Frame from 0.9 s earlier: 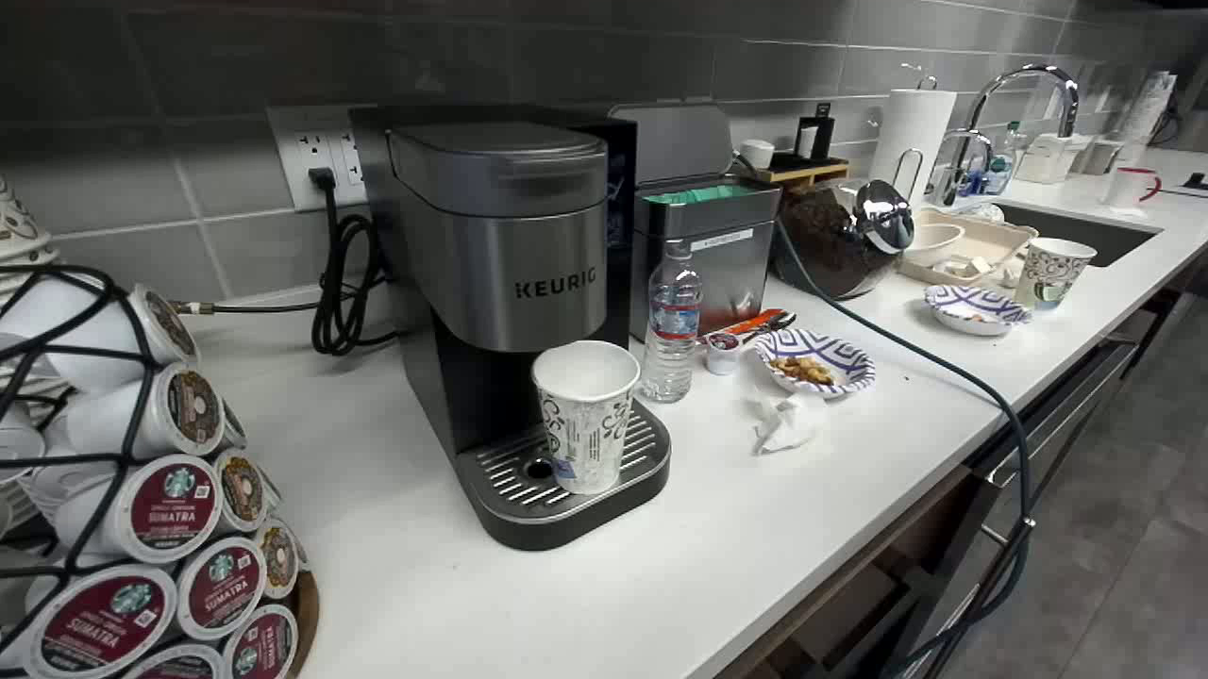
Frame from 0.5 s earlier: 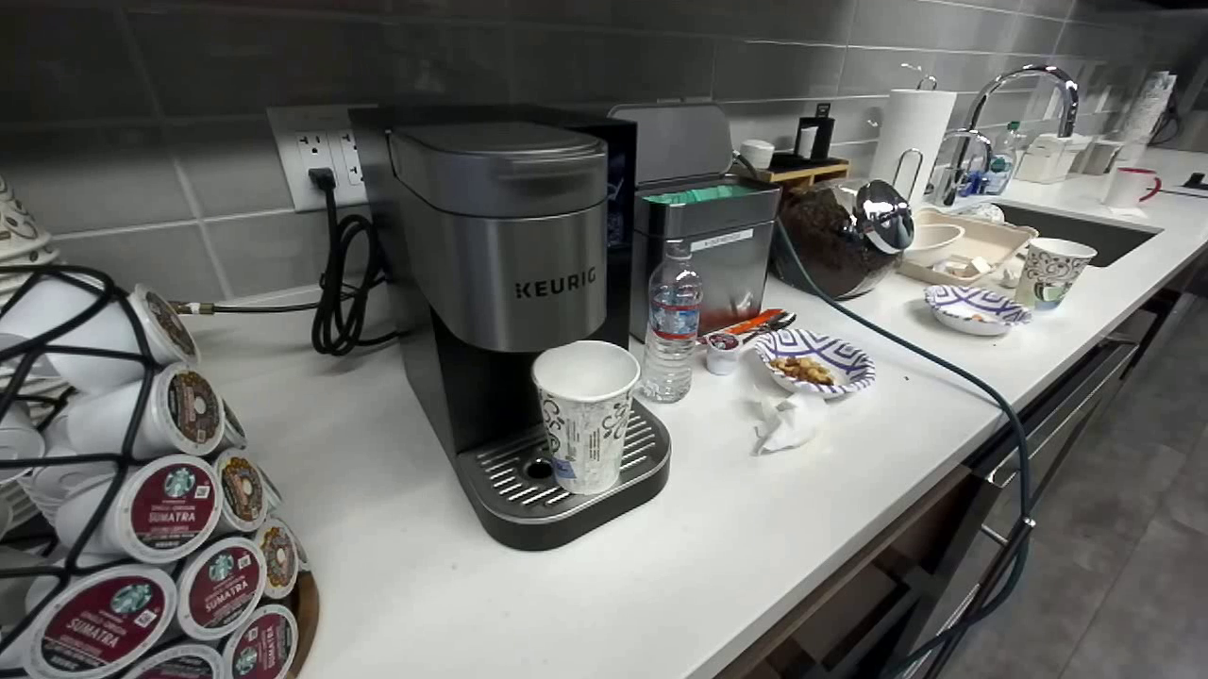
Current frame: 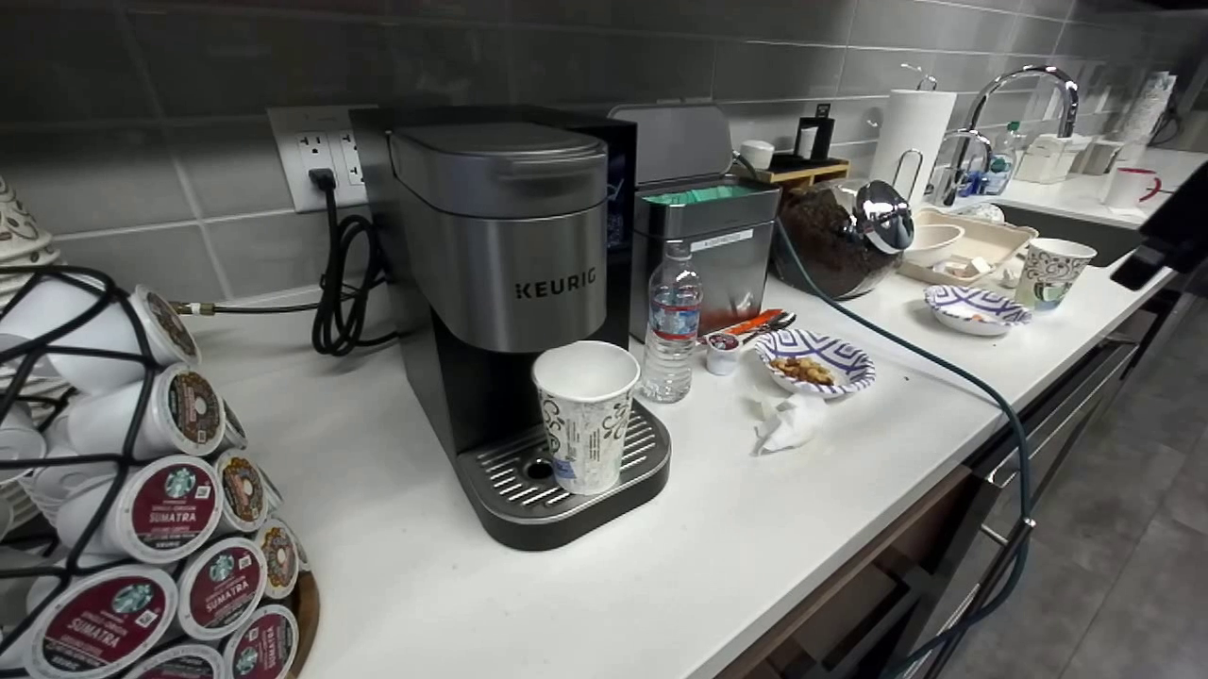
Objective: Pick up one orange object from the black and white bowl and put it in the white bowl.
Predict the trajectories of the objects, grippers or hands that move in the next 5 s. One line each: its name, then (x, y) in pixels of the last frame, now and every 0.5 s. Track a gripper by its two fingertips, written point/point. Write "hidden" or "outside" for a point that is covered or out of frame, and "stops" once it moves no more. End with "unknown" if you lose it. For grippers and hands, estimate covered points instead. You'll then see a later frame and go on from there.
gripper: (1166, 269)/(1123, 285) (1091, 251)/(1035, 270) (1078, 255)/(1018, 269) (1043, 281)/(981, 288) (1033, 281)/(974, 290) (1029, 291)/(979, 302) (1028, 297)/(975, 306) (1014, 309)/(963, 316) (990, 321)/(953, 325) (987, 317)/(976, 318) (986, 264)/(975, 264)

